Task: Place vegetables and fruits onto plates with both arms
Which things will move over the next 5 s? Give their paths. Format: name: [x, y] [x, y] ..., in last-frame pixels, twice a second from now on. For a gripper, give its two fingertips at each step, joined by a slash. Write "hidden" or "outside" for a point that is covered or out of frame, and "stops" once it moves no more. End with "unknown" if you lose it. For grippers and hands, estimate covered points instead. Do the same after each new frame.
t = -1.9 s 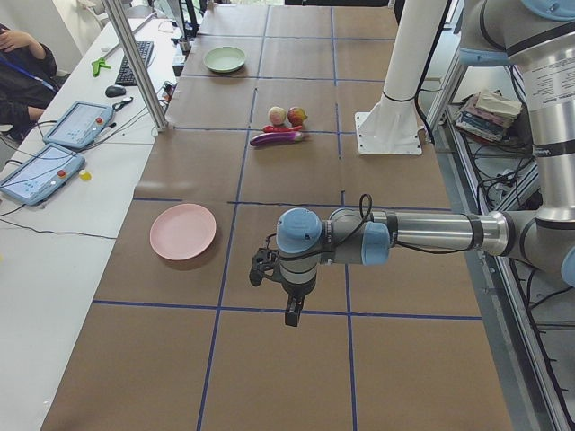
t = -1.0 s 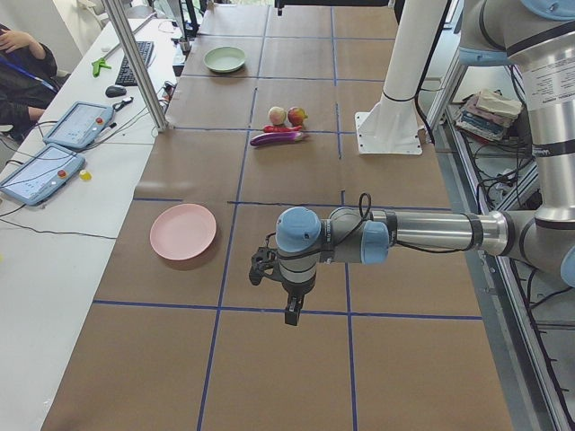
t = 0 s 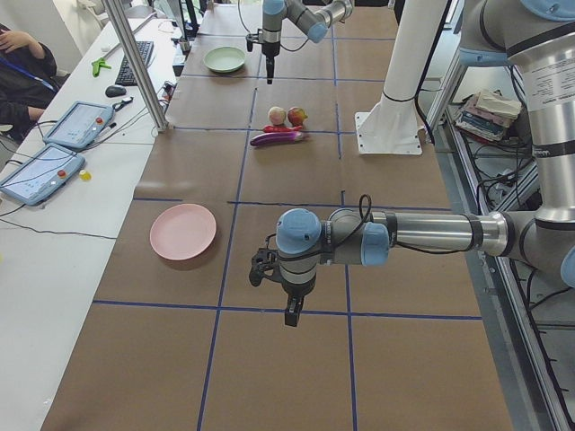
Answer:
pale yellow-pink peach: [277, 116] [277, 116] [274, 114] [271, 112] [258, 97] [233, 66] [227, 52] [231, 51] [237, 54] stops
robot's left gripper: [294, 320]/[302, 289] [294, 320]/[302, 289] [294, 321]/[302, 289] [294, 321]/[302, 289] [295, 321]/[302, 289] [295, 321]/[303, 289] [295, 320]/[303, 289] [295, 320]/[303, 289] [294, 320]/[303, 289] [292, 317]/[301, 286] [260, 295]/[274, 267]
robot's right gripper: [270, 85]/[269, 73] [268, 109]/[268, 95] [276, 120]/[274, 105] [278, 123]/[276, 109] [260, 107]/[259, 95] [235, 71]/[232, 60] [226, 54]/[222, 45] [237, 54]/[233, 46] [235, 55]/[231, 45] [228, 52]/[226, 42] [232, 34]/[231, 26]

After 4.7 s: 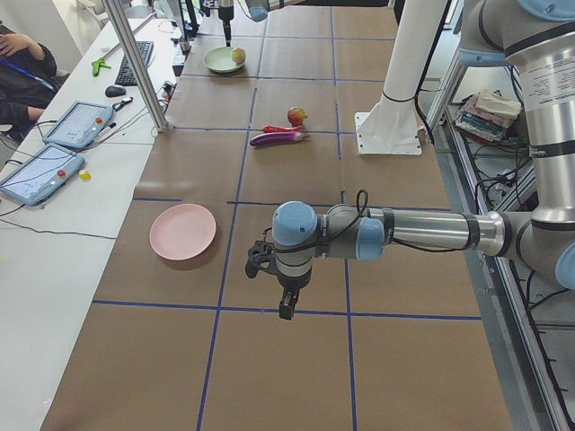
purple eggplant: [278, 138] [278, 138] [278, 138] [278, 138] [278, 138] [278, 138] [276, 138] [271, 139] [259, 148] [230, 179] [202, 209]
robot's left gripper: [288, 313]/[297, 283] [249, 283]/[265, 256] [240, 232]/[251, 207] [259, 187]/[264, 166] [267, 159]/[265, 143] [273, 146]/[268, 132] [276, 145]/[272, 133] [277, 146]/[274, 137] [256, 145]/[254, 140] [204, 175]/[205, 169] [176, 226]/[178, 220]
robot's right gripper: [229, 47]/[227, 39] [237, 28]/[235, 20] [263, 17]/[262, 9] [286, 11]/[285, 4] stops

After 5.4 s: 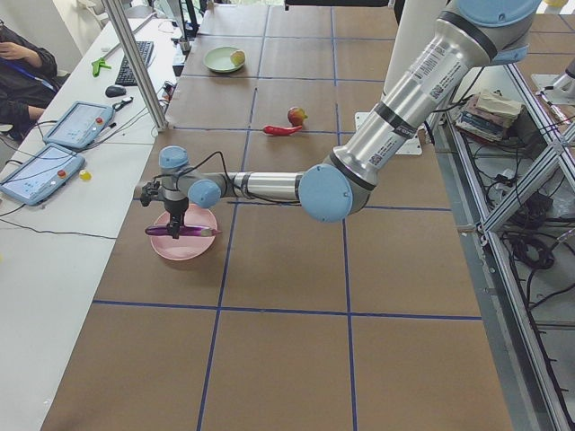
red pomegranate: [296, 116] [296, 116] [296, 116] [296, 116] [296, 116] [296, 116] [295, 114] [290, 109] [260, 82] [231, 54] [223, 48]
robot's left gripper: [177, 238]/[181, 226] [177, 238]/[185, 216] [177, 235]/[185, 212] [180, 229]/[187, 206] [196, 204]/[199, 182] [208, 194]/[210, 172] [209, 194]/[211, 172] [209, 194]/[211, 172] [213, 194]/[215, 172] [222, 189]/[224, 168] [224, 188]/[226, 167]
robot's right gripper: [286, 12]/[285, 4] [277, 17]/[274, 10] [273, 46]/[271, 39] [282, 82]/[282, 71] [293, 104]/[293, 92] [294, 117]/[294, 103] [297, 122]/[296, 108] [293, 119]/[292, 107] [261, 90]/[261, 79] [228, 52]/[225, 42] [223, 51]/[220, 42]

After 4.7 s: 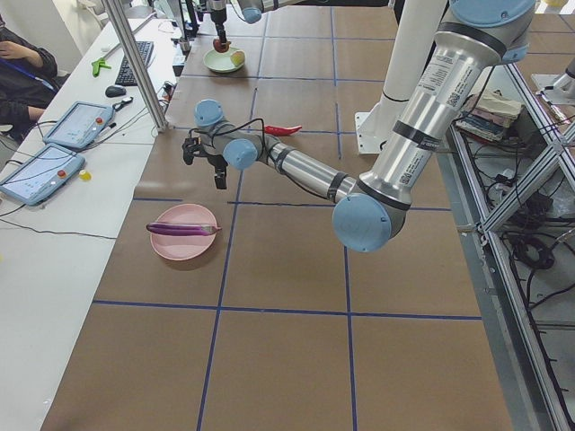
red chili pepper: [281, 130] [281, 130] [281, 130] [281, 130] [281, 130] [281, 130] [280, 129] [278, 129] [250, 137] [208, 167] [171, 210]
robot's left gripper: [224, 188]/[225, 167] [225, 189]/[226, 168] [228, 184]/[229, 164] [247, 166]/[245, 147] [277, 139]/[273, 124] [290, 131]/[287, 118] [293, 135]/[291, 125] [293, 134]/[292, 130] [273, 135]/[271, 131] [217, 168]/[217, 164] [184, 215]/[186, 210]
robot's right gripper: [223, 49]/[220, 40] [224, 52]/[221, 44] [222, 51]/[221, 41] [224, 35]/[224, 26] [247, 24]/[247, 17] [269, 22]/[268, 15] [272, 22]/[270, 15] stops

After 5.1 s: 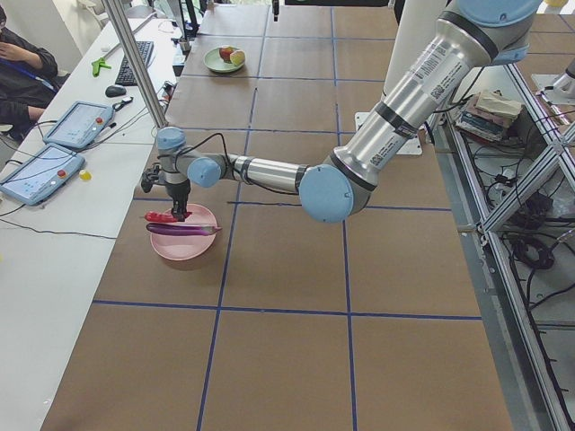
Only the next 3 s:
robot's left gripper: [183, 220]/[184, 215] [184, 227]/[190, 209] [189, 235]/[198, 212] [203, 259]/[216, 233] [251, 299]/[260, 269] [278, 316]/[283, 284] [290, 324]/[294, 291]
robot's right gripper: [275, 23]/[274, 15] [275, 23]/[274, 15] [281, 21]/[280, 14] [296, 9]/[294, 1] [300, 2]/outside stops

